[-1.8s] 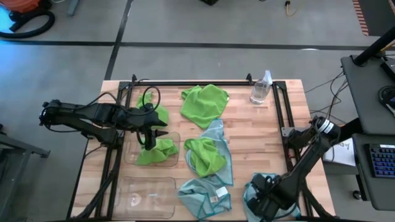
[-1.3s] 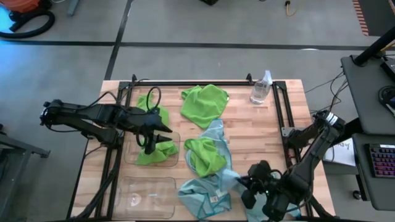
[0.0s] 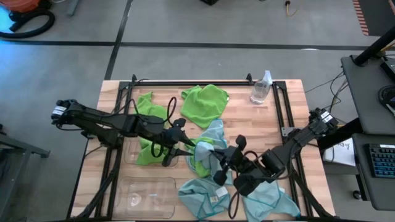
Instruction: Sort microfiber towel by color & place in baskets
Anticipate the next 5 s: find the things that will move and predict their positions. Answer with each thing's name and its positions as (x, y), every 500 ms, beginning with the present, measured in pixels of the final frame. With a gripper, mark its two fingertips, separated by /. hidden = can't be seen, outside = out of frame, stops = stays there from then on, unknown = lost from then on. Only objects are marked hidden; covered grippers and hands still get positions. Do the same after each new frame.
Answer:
light blue microfiber towel: (209, 159) (206, 156) (200, 157) (200, 157) (200, 158) (201, 157) (201, 158) (174, 174) (158, 187) (150, 196) (160, 195)
robot's left gripper: (196, 147)/(193, 154) (197, 146)/(195, 153) (198, 144)/(196, 152) (197, 147)/(196, 150) (196, 149)/(196, 149) (196, 149)/(196, 149) (191, 148)/(191, 148) (161, 162)/(161, 162) (128, 179)/(128, 179) (147, 184)/(147, 184) (153, 189)/(152, 191)
robot's right gripper: (211, 149)/(211, 149) (207, 148)/(207, 148) (200, 151)/(200, 151) (200, 149)/(200, 149) (200, 149)/(200, 149) (198, 153)/(202, 146) (200, 163)/(205, 153) (203, 169)/(207, 158) stops

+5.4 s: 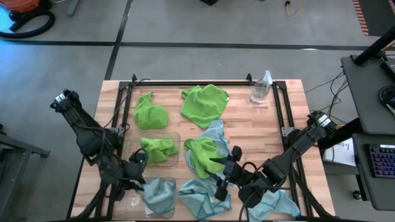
light blue microfiber towel: (268, 201) (268, 201) (268, 201) (268, 201) (268, 201) (268, 201) (268, 201) (268, 201) (262, 198) (246, 191) (227, 182)
robot's left gripper: (145, 186)/(143, 190) (132, 192)/(130, 195) (156, 175)/(155, 179) (162, 171)/(161, 176) stops
robot's right gripper: (205, 170)/(209, 159) (206, 173)/(211, 162) (215, 177)/(218, 168) (251, 181)/(258, 175) (259, 187)/(266, 183) (254, 193)/(260, 189) (256, 188)/(262, 185) (259, 185)/(260, 185) (258, 187)/(259, 186) (248, 184)/(248, 184) (225, 173)/(225, 173)

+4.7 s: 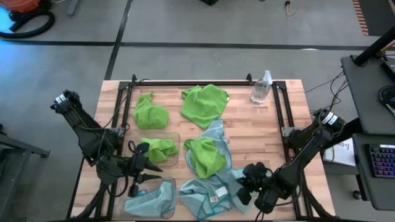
light blue microfiber towel: (239, 188) (218, 178) (204, 175) (199, 173) (195, 172) (195, 172) (195, 173) (194, 173) (189, 172) (165, 173) (152, 184)
robot's left gripper: (162, 172)/(161, 177) (169, 170)/(169, 174) (178, 168)/(176, 174) (183, 161)/(181, 171) (188, 155)/(187, 165) (195, 162)/(193, 172) (193, 167)/(193, 167) (192, 166)/(192, 167) (190, 166)/(190, 166) (159, 171)/(159, 171) (132, 199)/(132, 199)
robot's right gripper: (237, 181)/(237, 181) (219, 165)/(219, 165) (202, 160)/(202, 160) (195, 165)/(195, 165) (193, 165)/(193, 165) (192, 161)/(192, 161) (192, 161)/(192, 161) (192, 161)/(192, 160) (196, 164)/(197, 157) (210, 160)/(212, 155) (211, 162)/(212, 158)

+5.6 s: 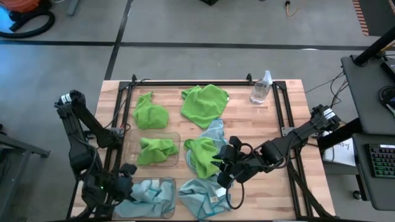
robot's left gripper: (136, 200)/(136, 200) (141, 199)/(139, 203) (133, 198)/(132, 203) (134, 188)/(134, 192) (144, 178)/(143, 183) (154, 164)/(155, 168) (155, 163)/(156, 167) (155, 164)/(156, 168) (155, 164)/(156, 169) stops
robot's right gripper: (211, 162)/(212, 158) (213, 161)/(214, 157) (215, 160)/(217, 157) (215, 160)/(217, 157) (216, 162)/(217, 159) (216, 163)/(217, 159) (214, 166)/(217, 160) (212, 165)/(216, 158) (208, 161)/(211, 154) (204, 172)/(207, 164) (205, 170)/(208, 162)

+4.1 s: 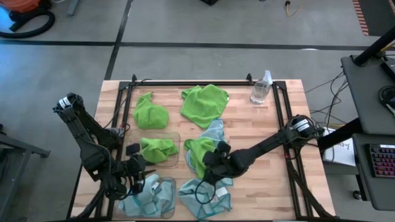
green microfiber towel: (205, 156) (205, 156) (205, 156) (204, 156) (202, 156) (195, 159) (187, 162) (181, 164) stops
robot's left gripper: (155, 165)/(156, 169) (156, 167)/(156, 171) (156, 167)/(156, 171) (156, 167)/(156, 171) (156, 167)/(156, 171) (159, 164)/(160, 169) (169, 157)/(170, 162) (173, 155)/(174, 160) (175, 163)/(175, 168) stops
robot's right gripper: (206, 164)/(209, 157) (204, 172)/(206, 164) (205, 170)/(208, 162) (210, 165)/(211, 162) (203, 163)/(203, 163) (182, 159)/(182, 159) (179, 158)/(179, 158) (177, 158)/(177, 158) (177, 156)/(177, 156) (176, 163)/(176, 163) (176, 163)/(176, 163)

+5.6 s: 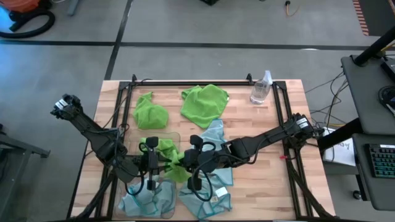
green microfiber towel: (177, 164) (177, 164) (170, 158) (162, 152) (151, 148) (147, 149) stops
robot's left gripper: (175, 162)/(175, 164) (175, 164)/(175, 164) (175, 164)/(175, 164) (159, 144)/(159, 144) (140, 132)/(140, 132) (133, 137)/(133, 137) (140, 151)/(141, 151) (133, 147)/(135, 152) (141, 136)/(143, 141) (156, 145)/(157, 151) (159, 148)/(160, 154)
robot's right gripper: (176, 163)/(176, 163) (176, 163)/(176, 163) (176, 167)/(176, 158) (186, 157)/(189, 146) (192, 157)/(195, 146) (192, 157)/(195, 146) (192, 157)/(195, 147) (192, 157)/(195, 147) (203, 159)/(207, 150) (216, 167)/(221, 159) (219, 174)/(224, 167)

